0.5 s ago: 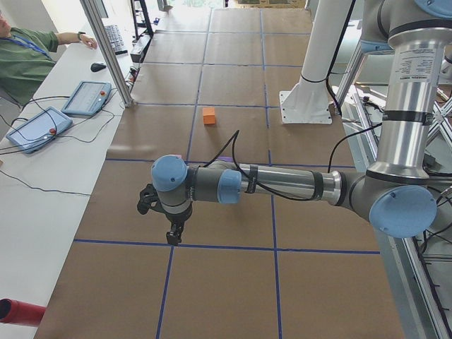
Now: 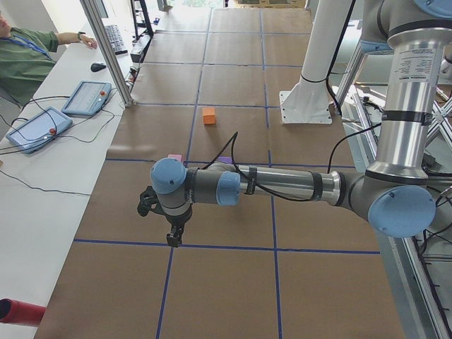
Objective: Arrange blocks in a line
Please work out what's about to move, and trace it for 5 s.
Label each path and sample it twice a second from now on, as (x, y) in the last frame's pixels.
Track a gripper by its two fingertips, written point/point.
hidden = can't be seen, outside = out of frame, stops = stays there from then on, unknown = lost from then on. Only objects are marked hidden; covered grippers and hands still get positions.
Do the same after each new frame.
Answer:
orange block: (209, 116) (209, 116) (209, 116) (209, 116) (209, 116) (209, 116) (209, 116) (209, 116) (199, 130) (190, 145) (192, 156)
robot's left gripper: (179, 240)/(188, 215) (178, 205)/(188, 183) (177, 159)/(184, 141) (194, 129)/(196, 114) (201, 113)/(200, 99) (205, 116)/(203, 103) (208, 121)/(206, 110) (209, 122)/(208, 113) (202, 127)/(202, 120) (188, 152)/(190, 144) (191, 165)/(193, 157)

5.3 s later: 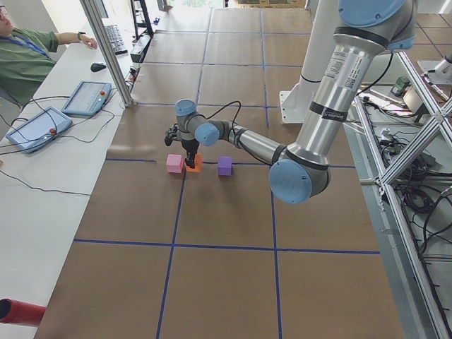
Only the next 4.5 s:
robot's left gripper: (194, 169)/(196, 161) (196, 169)/(199, 156) (188, 166)/(193, 151) (168, 187)/(178, 170) (175, 233)/(185, 210) (184, 245)/(194, 220) stops

